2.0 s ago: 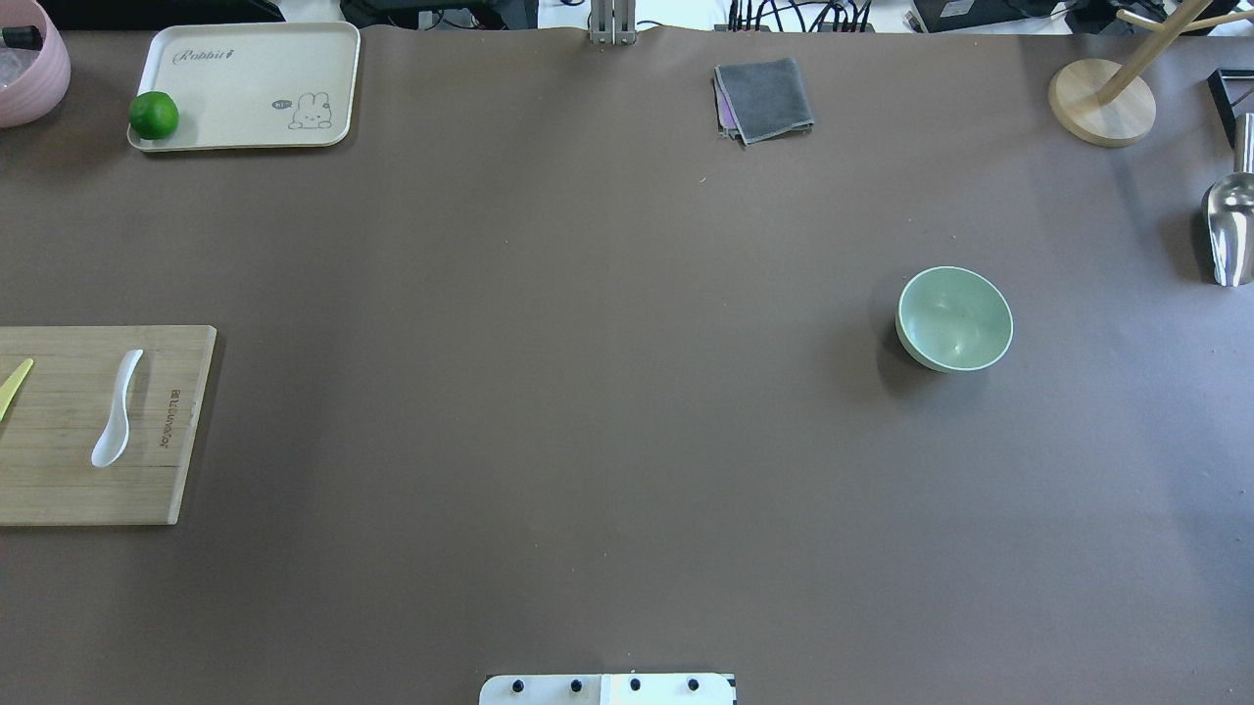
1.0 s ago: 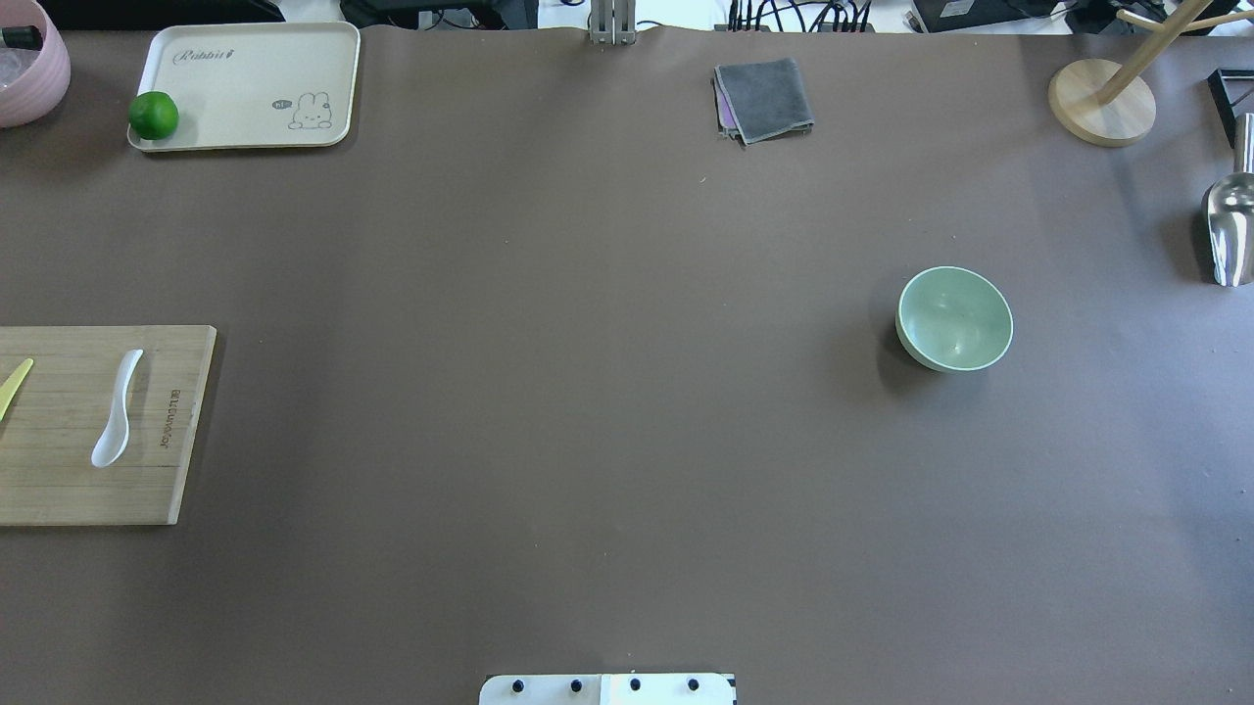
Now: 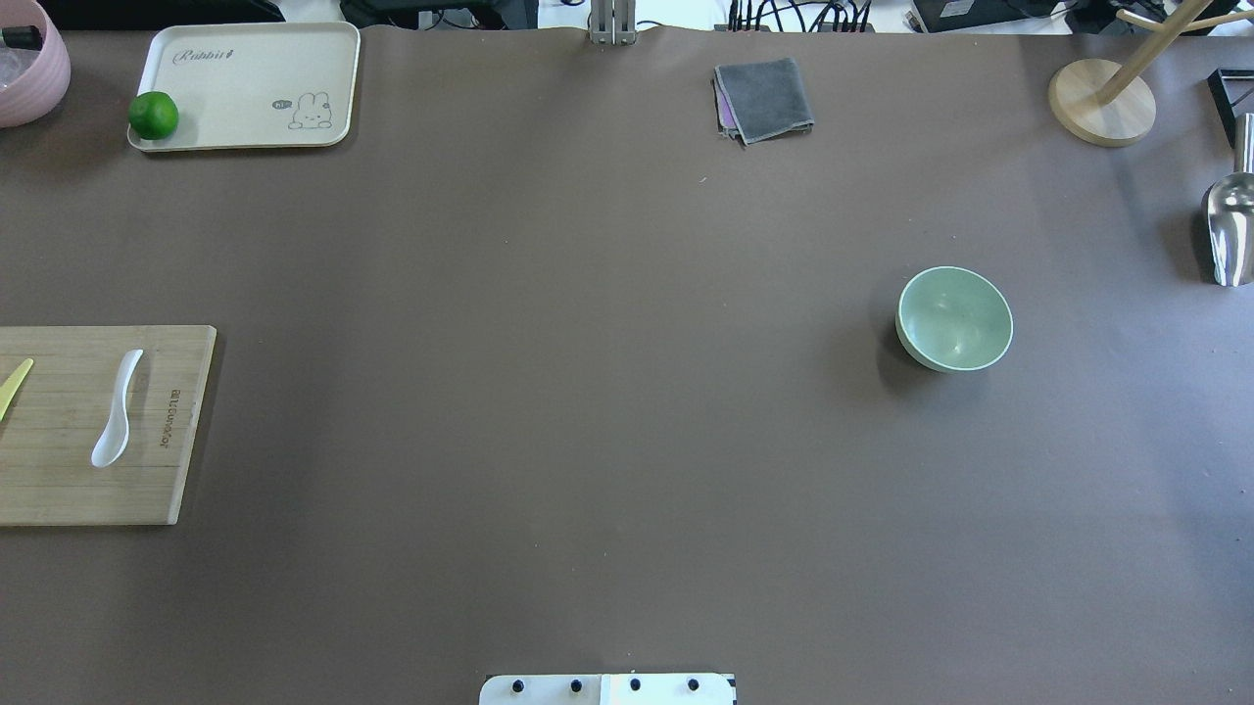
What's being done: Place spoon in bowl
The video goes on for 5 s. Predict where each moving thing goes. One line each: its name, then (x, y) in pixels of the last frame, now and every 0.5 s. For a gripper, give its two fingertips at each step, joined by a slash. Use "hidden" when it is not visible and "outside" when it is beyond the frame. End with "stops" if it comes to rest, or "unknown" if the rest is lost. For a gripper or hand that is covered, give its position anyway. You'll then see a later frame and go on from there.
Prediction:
light green bowl: (954, 319) (954, 319) (954, 319) (954, 319) (954, 319) (920, 317) (812, 342) (703, 369) (620, 423) (601, 465) (600, 482)
robot's left gripper: outside outside outside outside/(10, 284) outside/(64, 308) (28, 343)/(99, 345) (71, 368)/(136, 370) (112, 368)/(169, 371) (132, 377)/(171, 379) (137, 381)/(166, 382) (146, 382)/(158, 382)
robot's right gripper: outside (1250, 293)/outside (1121, 293)/(1190, 296) (1017, 308)/(1084, 309) (973, 323)/(1028, 323) (962, 322)/(973, 322) (851, 320)/(854, 320) (746, 372)/(749, 373) (676, 434)/(679, 434) (658, 471)/(661, 471) (645, 483)/(669, 485)

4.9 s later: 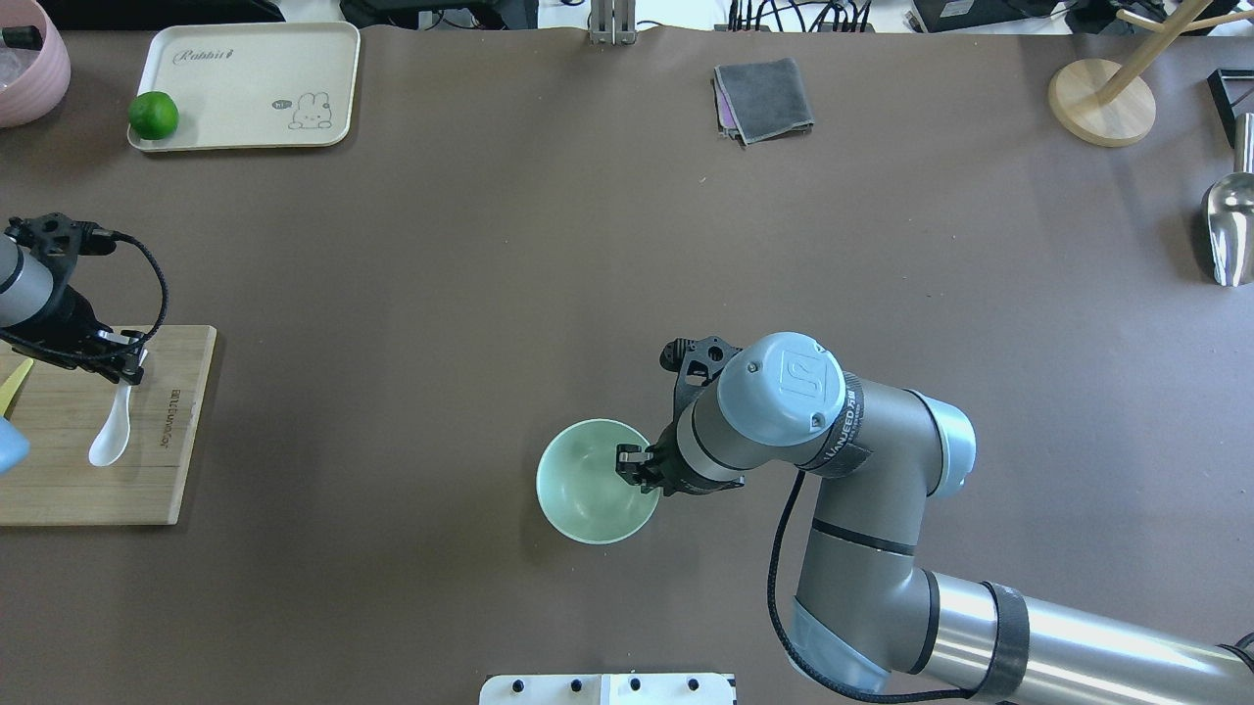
white ceramic spoon: (116, 413) (159, 388) (250, 365) (427, 398) (544, 427) (584, 457) (592, 466) stops
robot's left gripper: (145, 382)/(158, 382) (166, 368)/(179, 368) (254, 324)/(267, 323) (418, 355)/(432, 352) (542, 387)/(556, 383) (543, 401)/(589, 390) (427, 347)/(508, 343) (180, 246)/(258, 267) outside outside outside
robot's right gripper: (651, 484)/(663, 486) (653, 447)/(723, 458) (802, 399)/(876, 408) (919, 389)/(992, 389) (976, 385)/(1050, 383) (1015, 378)/(1091, 377) (1094, 370)/(1170, 366) (1155, 363)/(1232, 356) (1202, 347)/outside (1240, 325)/outside (1251, 313)/outside

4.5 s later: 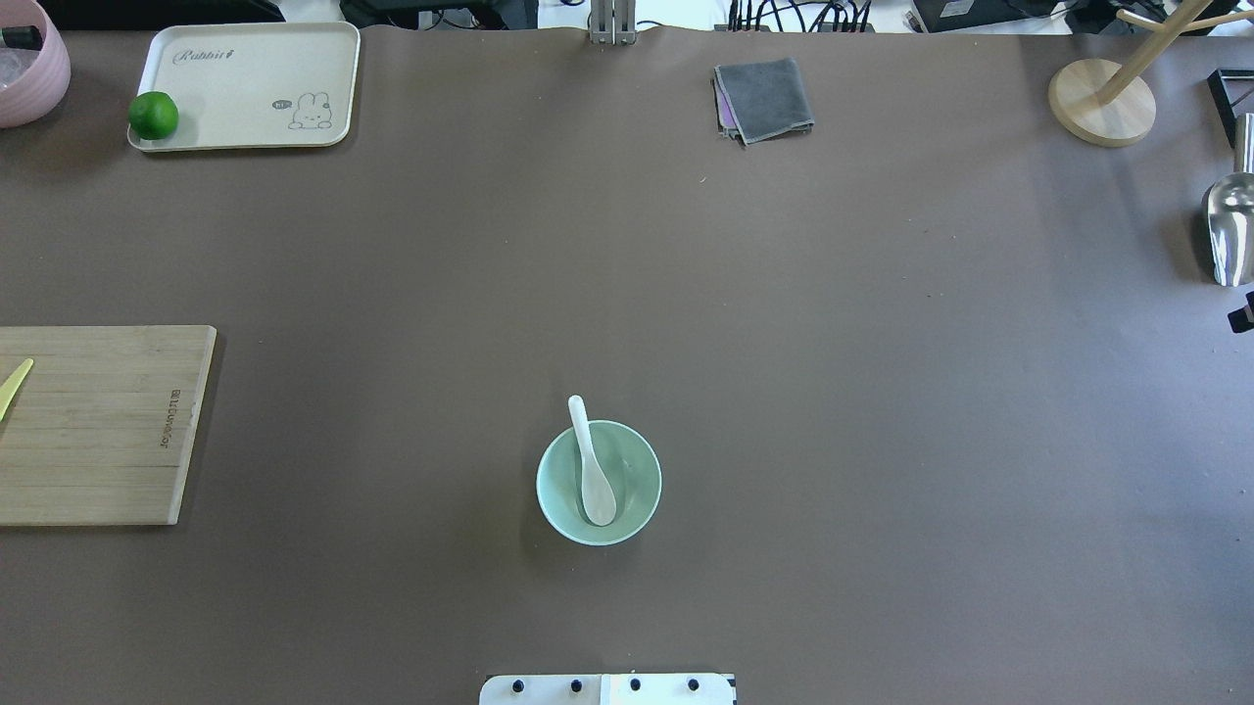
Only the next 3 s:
robot's right gripper: (1239, 326)/outside (1251, 313)/outside outside outside stops

